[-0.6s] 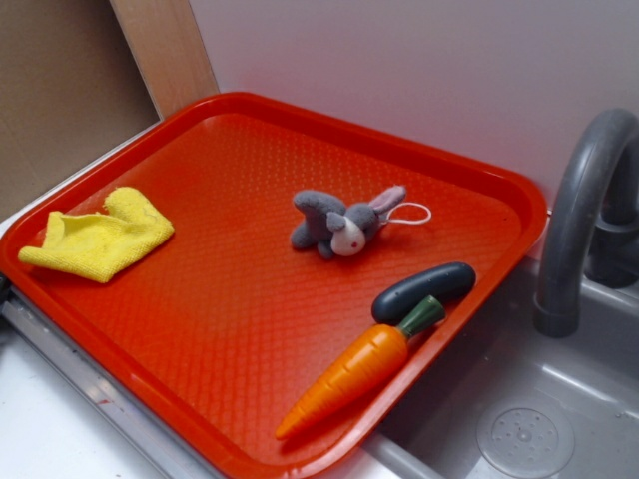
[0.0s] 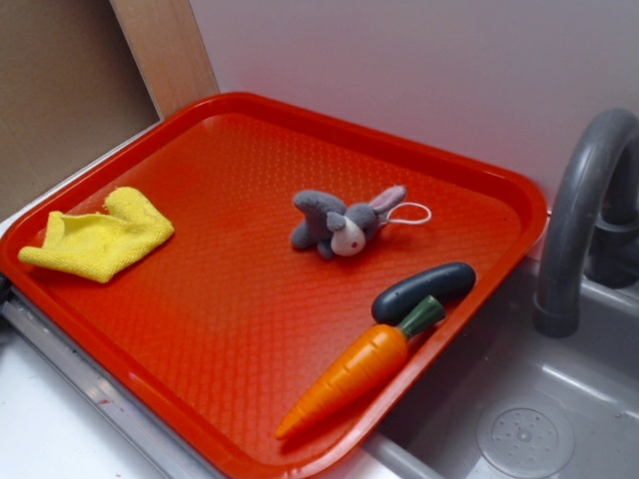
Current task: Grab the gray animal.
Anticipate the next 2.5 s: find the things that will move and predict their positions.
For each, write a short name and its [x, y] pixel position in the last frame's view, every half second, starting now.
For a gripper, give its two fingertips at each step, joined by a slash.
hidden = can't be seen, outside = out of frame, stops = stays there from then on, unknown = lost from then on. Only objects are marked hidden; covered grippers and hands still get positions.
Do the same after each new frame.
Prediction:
black robot gripper: outside outside [102, 52]/[165, 0] [191, 115]/[253, 63] [257, 198]/[316, 154] [287, 256]/[338, 219]

